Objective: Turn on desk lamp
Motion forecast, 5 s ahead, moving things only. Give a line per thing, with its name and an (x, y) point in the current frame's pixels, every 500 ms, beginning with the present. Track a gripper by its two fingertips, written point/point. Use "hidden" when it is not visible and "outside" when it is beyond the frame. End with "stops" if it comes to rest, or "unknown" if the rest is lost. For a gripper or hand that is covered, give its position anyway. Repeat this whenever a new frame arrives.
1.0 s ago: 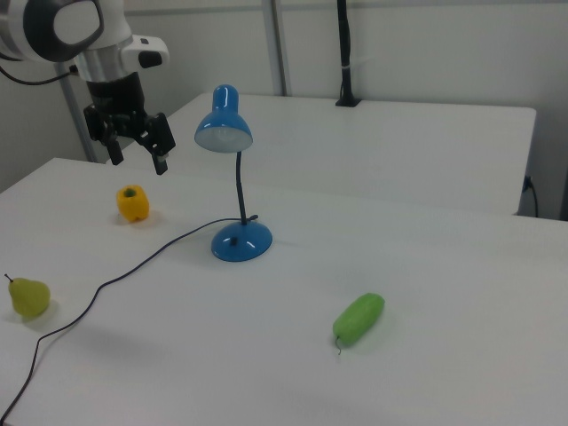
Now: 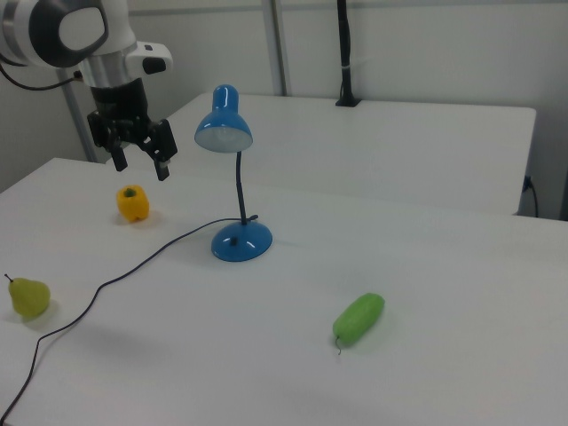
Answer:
black two-finger gripper: (121, 170)/(163, 179) (132, 175)/(157, 180) (143, 181)/(151, 181) (164, 198)/(168, 198) (188, 219)/(191, 219) (208, 236)/(212, 236) (217, 238)/(221, 238) (226, 240)/(229, 239) (232, 242)/(236, 241) stops

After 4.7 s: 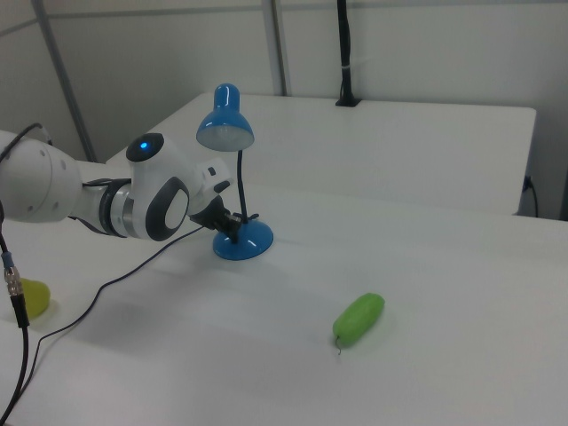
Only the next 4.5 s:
black two-finger gripper: (233, 242)/(237, 241) (233, 242)/(237, 241) (233, 242)/(237, 241) (237, 238)/(240, 237) (210, 231)/(220, 232) (173, 225)/(191, 227) (135, 219)/(162, 223) (98, 186)/(139, 192) (102, 168)/(148, 177) (122, 159)/(169, 171)

